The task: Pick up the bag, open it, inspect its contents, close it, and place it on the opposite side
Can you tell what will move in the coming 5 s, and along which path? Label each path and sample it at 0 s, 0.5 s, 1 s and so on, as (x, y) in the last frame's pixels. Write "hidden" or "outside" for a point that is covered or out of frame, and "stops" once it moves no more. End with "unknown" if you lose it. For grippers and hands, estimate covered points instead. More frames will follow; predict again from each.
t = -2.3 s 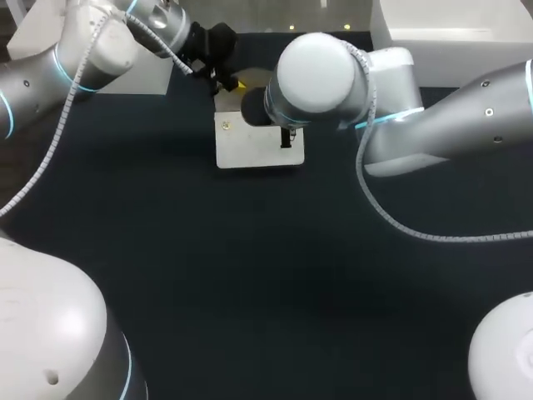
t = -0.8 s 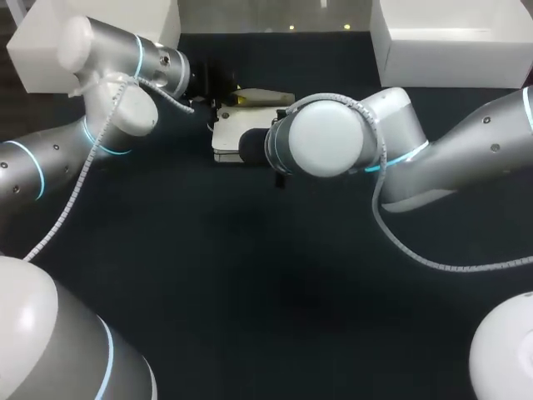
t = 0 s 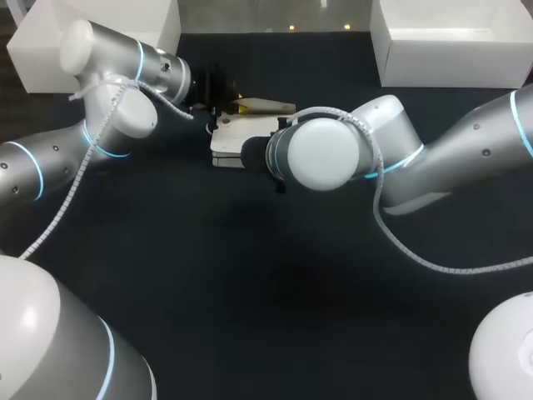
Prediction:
small white handbag: (253, 135) (252, 137) (252, 138) (251, 138) (250, 139) (250, 140) (250, 140) (250, 144) stops
robot's left gripper: (242, 105) (241, 107) (240, 107) (240, 108) (240, 108) (237, 120) (233, 111) (235, 115) (231, 131) stops

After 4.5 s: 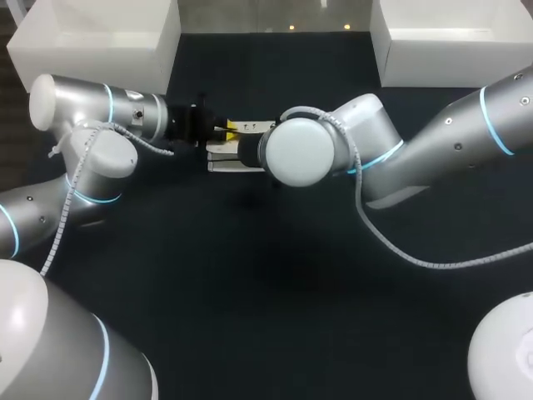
robot's left gripper: (232, 130) (232, 129) (231, 131) (232, 131) (233, 128) (236, 131) (232, 130) (237, 127) (234, 128) (231, 121) (222, 115)

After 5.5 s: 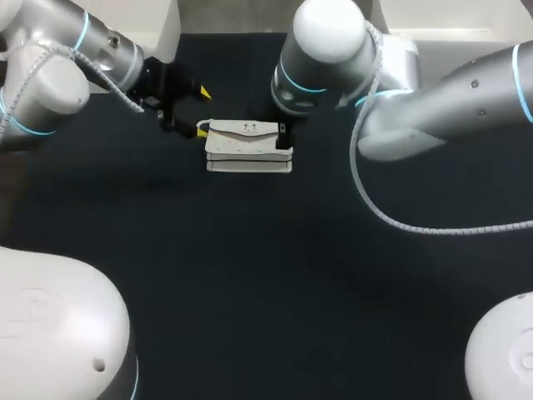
robot's left gripper: (202, 114) (193, 112) (194, 110) (192, 99) (189, 101) (187, 103) (184, 117) (191, 122) (196, 126) (205, 127) (210, 128)
robot's right gripper: (281, 121) (282, 111) (282, 110) (297, 89) (302, 99) (304, 100) (305, 107) (297, 123) (290, 126) (286, 127) (283, 130)

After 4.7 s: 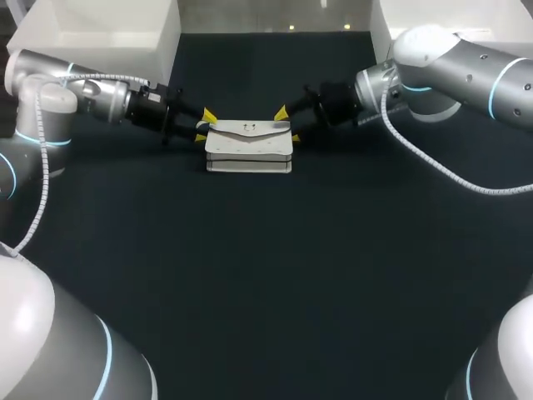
small white handbag: (249, 146) (246, 146) (246, 146) (245, 147) (245, 147) (245, 147) (245, 147) (243, 147) (245, 148) (275, 143) (286, 141)
robot's left gripper: (208, 127) (210, 129) (209, 130) (209, 130) (205, 126) (182, 123) (169, 124) (162, 125) (155, 128) (130, 117) (127, 110)
robot's right gripper: (285, 128) (283, 131) (285, 132) (284, 134) (286, 133) (292, 136) (288, 141) (287, 142) (288, 145) (323, 137) (328, 134)

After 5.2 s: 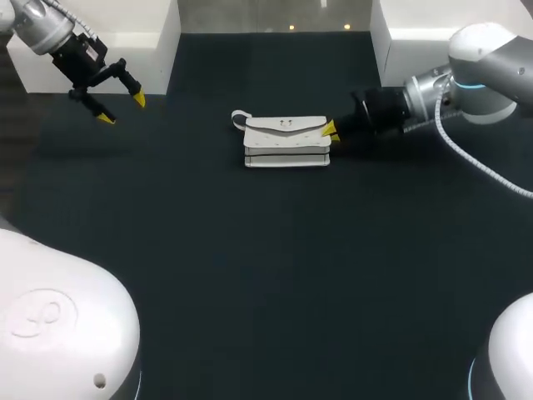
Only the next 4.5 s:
small white handbag: (286, 141) (330, 132) (355, 126) (380, 120) (406, 113) (436, 104) (452, 103) (457, 101) stops
robot's left gripper: (124, 108) (110, 101) stops
robot's right gripper: (328, 135) (372, 129) (418, 117) (425, 115) (447, 108) (480, 99) (494, 98) (501, 92) (511, 92) (505, 84)

